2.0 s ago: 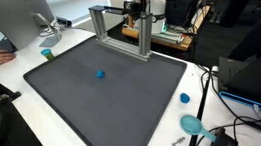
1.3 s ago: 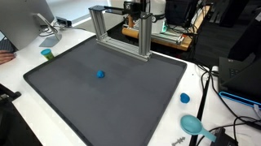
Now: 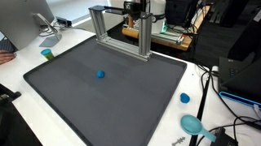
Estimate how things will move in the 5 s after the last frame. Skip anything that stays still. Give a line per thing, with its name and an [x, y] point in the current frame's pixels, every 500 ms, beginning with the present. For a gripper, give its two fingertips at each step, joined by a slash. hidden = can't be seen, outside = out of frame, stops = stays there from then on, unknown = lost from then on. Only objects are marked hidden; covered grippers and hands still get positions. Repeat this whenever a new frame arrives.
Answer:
gripper: outside outside outside/[138, 2] [124, 3]/[137, 5] [123, 4]/[137, 6] [123, 3]/[137, 4] [121, 2]/[135, 4] [121, 2]/[135, 5] [121, 4]/[135, 6] [121, 5]/[134, 7] [121, 6]/[134, 8]

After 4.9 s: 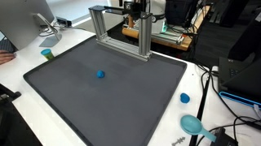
wooden roller: [130, 29] [130, 29] [130, 29] [130, 29] [130, 29] [130, 29] [128, 26] [126, 21] [123, 16] [117, 24] [113, 33]
gripper: [121, 6]/[134, 8] [121, 5]/[134, 7] [123, 3]/[136, 6] [125, 4]/[137, 6] [126, 5]/[134, 7] [126, 5]/[135, 7] [127, 7]/[134, 8] [126, 6]/[133, 7] outside outside [105, 3]/[113, 6]

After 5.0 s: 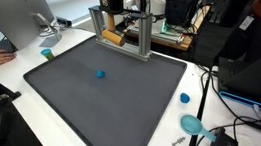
wooden roller: [113, 33] [96, 53] [94, 57] [96, 59] [98, 60] [99, 62] [99, 64] [98, 67] [96, 69] [94, 70] [91, 70]
gripper: [105, 3]/[113, 6] [86, 28]/[91, 31] [85, 34]/[90, 37] [86, 41]/[91, 44] [93, 39]/[97, 42] [94, 42]/[99, 45] [94, 43]/[99, 46] [93, 46]/[98, 49] [91, 49]/[95, 52] [90, 49]/[94, 53] [86, 48]/[90, 52]

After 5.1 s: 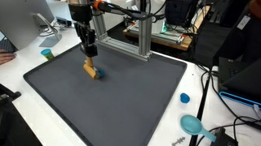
wooden roller: [91, 69] [95, 68] [97, 67] [99, 66] [100, 62] [100, 58] [100, 63] [99, 68] [98, 68] [97, 69] [96, 71]
gripper: [85, 47]/[90, 51] [89, 47]/[94, 51] [91, 48]/[96, 51] [93, 47]/[99, 51] [95, 49]/[101, 52] [93, 39]/[99, 41] [94, 42]/[100, 45] [93, 49]/[98, 52] [91, 48]/[95, 51] [89, 50]/[93, 53] [86, 51]/[90, 55]

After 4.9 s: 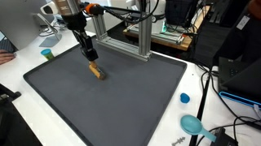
wooden roller: [96, 71] [96, 71] [96, 71] [97, 71] [96, 71] [94, 73] [87, 77] [86, 76] [86, 64] [92, 66] [95, 70]
gripper: [86, 51]/[90, 55] [86, 51]/[90, 55] [87, 52]/[91, 55] [86, 52]/[90, 56] [83, 54]/[87, 57] [82, 55]/[85, 57] [76, 58]/[79, 61] [75, 57]/[79, 60] [78, 42]/[84, 44] [83, 46]/[90, 49] [86, 51]/[91, 53]

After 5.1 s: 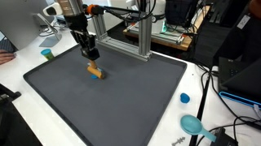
wooden roller: [95, 71] [95, 70] [95, 70] [96, 70] [96, 69] [97, 68] [98, 67] [99, 65] [103, 62] [108, 58] [104, 56]
gripper: [86, 52]/[92, 54] [86, 52]/[92, 55] [86, 52]/[92, 54] [86, 51]/[91, 54] [86, 51]/[92, 54] [86, 51]/[92, 54] [87, 50]/[92, 53] [88, 49]/[93, 52] [90, 48]/[95, 50] [95, 47]/[101, 49] [91, 35]/[99, 35]

